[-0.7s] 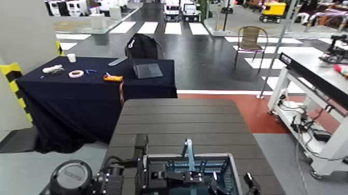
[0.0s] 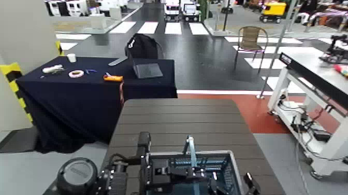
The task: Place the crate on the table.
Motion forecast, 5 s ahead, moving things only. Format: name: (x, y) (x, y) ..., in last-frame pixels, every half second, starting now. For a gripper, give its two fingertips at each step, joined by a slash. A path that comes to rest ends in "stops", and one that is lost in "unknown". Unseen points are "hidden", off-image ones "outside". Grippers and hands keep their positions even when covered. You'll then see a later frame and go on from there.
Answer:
blue plastic crate with handle: (193, 185) (194, 173) (195, 162) (193, 154) (191, 148) (191, 145) (189, 147) (191, 155) (192, 162) stops
robot's left gripper: (205, 173)/(205, 172) (205, 158)/(205, 158) (205, 145)/(206, 144) (203, 137)/(203, 136) (203, 133)/(204, 133) (203, 130)/(203, 130) (201, 128)/(202, 128) (202, 132)/(202, 132) (201, 136)/(204, 130) (191, 138)/(200, 125) (178, 126)/(191, 118)
robot's right gripper: (213, 178)/(247, 177) (212, 177)/(245, 177) (211, 177)/(244, 176) (209, 176)/(243, 175) (208, 176)/(242, 175) (208, 175)/(241, 174) (207, 175)/(241, 174) (209, 174)/(242, 174) (210, 174)/(243, 173) (211, 175)/(245, 174) (213, 175)/(246, 175)

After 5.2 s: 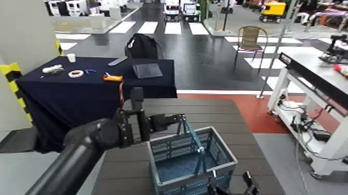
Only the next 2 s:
robot's left gripper: (169, 123)/(185, 117) (140, 117)/(162, 114) (112, 130)/(141, 129) (96, 159)/(129, 158) (85, 174)/(121, 174)
robot's right gripper: (213, 175)/(246, 175) (214, 177)/(248, 177) (217, 178)/(251, 179) (219, 179)/(254, 180) (220, 179)/(255, 181)

